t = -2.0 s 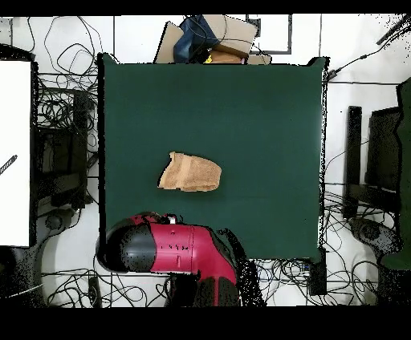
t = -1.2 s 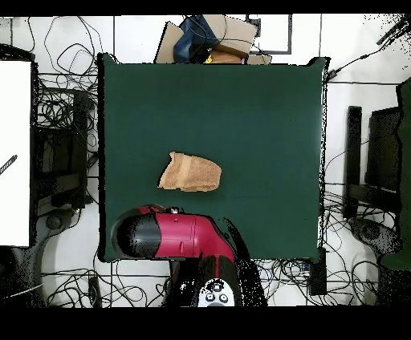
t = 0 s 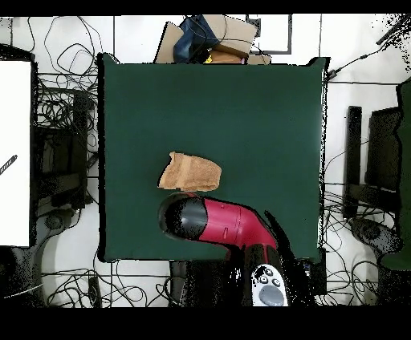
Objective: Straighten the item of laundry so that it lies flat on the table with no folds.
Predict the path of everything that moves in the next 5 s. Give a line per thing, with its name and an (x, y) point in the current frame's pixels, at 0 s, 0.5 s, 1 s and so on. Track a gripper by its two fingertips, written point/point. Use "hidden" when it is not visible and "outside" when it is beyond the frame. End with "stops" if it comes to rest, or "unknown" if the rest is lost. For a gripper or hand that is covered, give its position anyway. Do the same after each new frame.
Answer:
gripper: (186, 202)/(200, 203) (188, 196)/(201, 196) (185, 190)/(198, 191) (186, 182)/(199, 182) (193, 174)/(205, 174) (194, 172)/(207, 172) (194, 171)/(207, 172) (199, 170)/(211, 171) (204, 171)/(216, 172) (204, 170)/(216, 171) (203, 165)/(215, 166)

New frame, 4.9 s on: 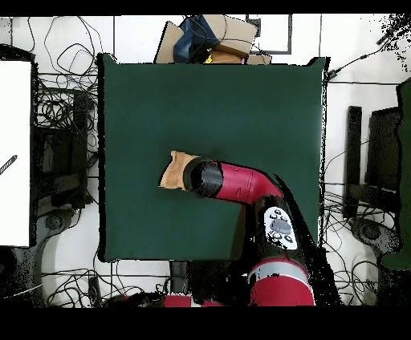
gripper: (204, 167)/(216, 168) (199, 164)/(212, 165) (201, 166)/(214, 167) (207, 168)/(220, 169) (208, 168)/(220, 169) (207, 170)/(219, 171) (207, 173)/(218, 174) (213, 172)/(225, 173) (220, 167)/(232, 169) (217, 168)/(229, 169) (214, 170)/(226, 171)

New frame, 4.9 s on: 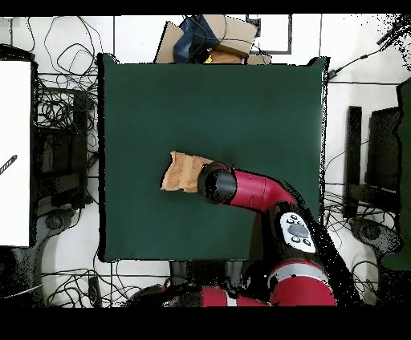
gripper: (214, 169)/(226, 170) (213, 172)/(225, 173) (213, 171)/(225, 172) (213, 170)/(225, 171) (210, 170)/(222, 171) (204, 171)/(216, 171) (207, 171)/(219, 171) (209, 171)/(221, 171) (209, 169)/(221, 170) (210, 169)/(221, 170) (214, 167)/(215, 167)

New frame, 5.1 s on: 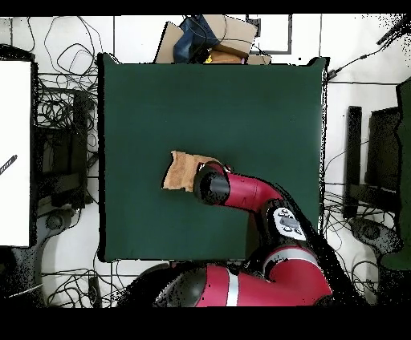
tan towel: (194, 173) (194, 173) (193, 173) (189, 173) (185, 174) (186, 179) (186, 182) (183, 183) (182, 183) (178, 185) (179, 191)
gripper: (214, 167)/(215, 167) (214, 167)/(215, 167) (214, 167)/(214, 167) (209, 166)/(209, 166) (204, 168)/(205, 168) (206, 175)/(206, 175) (207, 182)/(207, 182) (203, 182)/(203, 182) (197, 180)/(198, 180) (187, 179)/(188, 179) (184, 188)/(184, 188)

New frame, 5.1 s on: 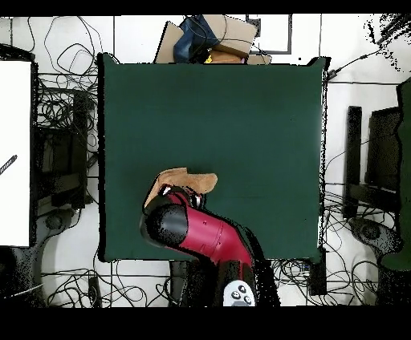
tan towel: (179, 191) (182, 197) (181, 200) (182, 198) (182, 197) (182, 192) stops
gripper: (185, 190)/(186, 190) (185, 200)/(186, 200) (183, 203)/(184, 203) (183, 202)/(183, 202) (182, 200)/(183, 200) (178, 196)/(188, 199) (176, 195)/(190, 199) (183, 192)/(197, 197) (194, 184)/(207, 190) (194, 192)/(206, 197) (190, 194)/(202, 198)

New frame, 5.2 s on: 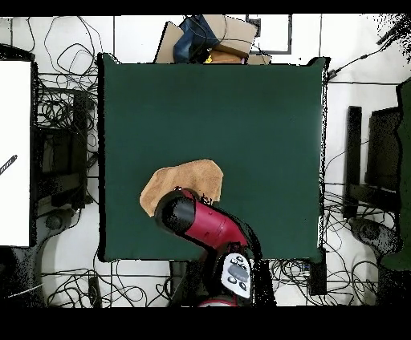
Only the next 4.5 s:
gripper: (188, 194)/(200, 198) (186, 193)/(198, 198) (192, 190)/(203, 195) (187, 190)/(198, 194) (180, 181)/(192, 185) (184, 175)/(195, 179) (185, 173)/(197, 178) (186, 170)/(197, 174) (189, 169)/(192, 170) (190, 169)/(191, 169)

